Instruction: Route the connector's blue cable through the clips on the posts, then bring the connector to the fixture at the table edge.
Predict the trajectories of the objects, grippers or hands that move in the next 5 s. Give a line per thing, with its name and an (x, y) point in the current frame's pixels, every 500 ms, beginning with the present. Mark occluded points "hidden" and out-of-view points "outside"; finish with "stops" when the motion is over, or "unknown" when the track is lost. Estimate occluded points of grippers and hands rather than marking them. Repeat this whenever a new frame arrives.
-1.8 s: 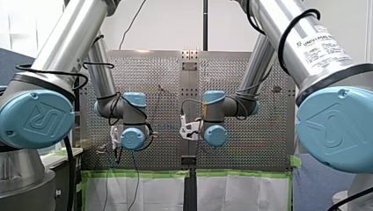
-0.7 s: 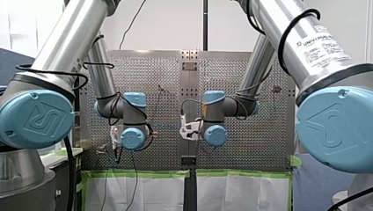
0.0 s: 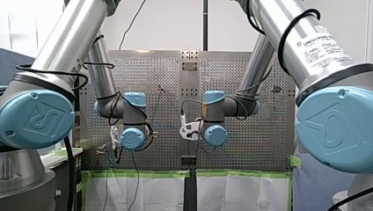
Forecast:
robot's left gripper: (146, 129) (146, 129) (146, 129) (146, 129) (146, 129) (146, 129) (147, 129) (146, 129) (148, 127) (151, 129) (153, 125)
robot's right gripper: (200, 124) (200, 124) (200, 124) (200, 124) (200, 124) (200, 124) (200, 124) (200, 124) (203, 126) (207, 139) (204, 131)

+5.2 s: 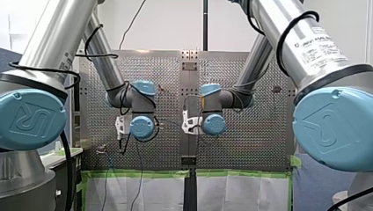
blue cable with connector: (140, 157) (139, 152) (137, 147) (135, 145) (134, 143) (136, 142) stops
robot's left gripper: (151, 121) (142, 108) (144, 101) (142, 95) (142, 90) (146, 87) (147, 90) (148, 86) (146, 86) (147, 90) (147, 90)
robot's right gripper: (202, 125) (199, 105) (202, 94) (203, 92) (201, 92) (202, 90) (205, 89) (207, 88) (207, 86) (212, 85) (212, 86)

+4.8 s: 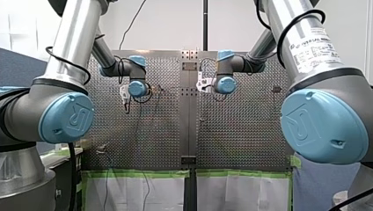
blue cable with connector: (137, 142) (136, 142) (136, 143) (139, 142) (145, 142) (147, 142) stops
robot's left gripper: (147, 90) (146, 90) (145, 96) (147, 92) (151, 90) (149, 89) (150, 89) (151, 87) (156, 85) stops

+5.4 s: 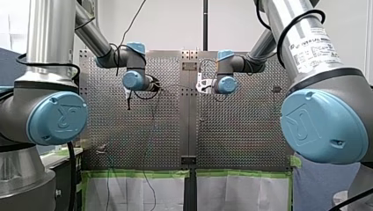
robot's left gripper: (157, 86) (166, 81) (171, 85) (171, 86) (171, 85) (175, 88) (174, 86) (174, 84) (173, 84) (174, 89) (178, 95)
robot's right gripper: (211, 87) (211, 88) (211, 88) (211, 88) (211, 88) (210, 88) (211, 88) (211, 89) (211, 89) (211, 90) (213, 96)

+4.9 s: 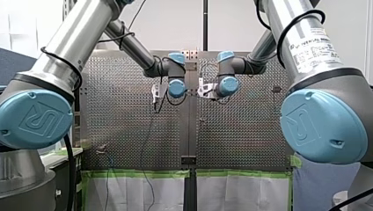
robot's left gripper: (177, 92) (181, 102) (184, 111) (187, 116) (189, 123) (191, 124) stops
robot's right gripper: (213, 95) (214, 99) (216, 107) (218, 114) (222, 115) (224, 114) (227, 116) (228, 116) (230, 115) stops

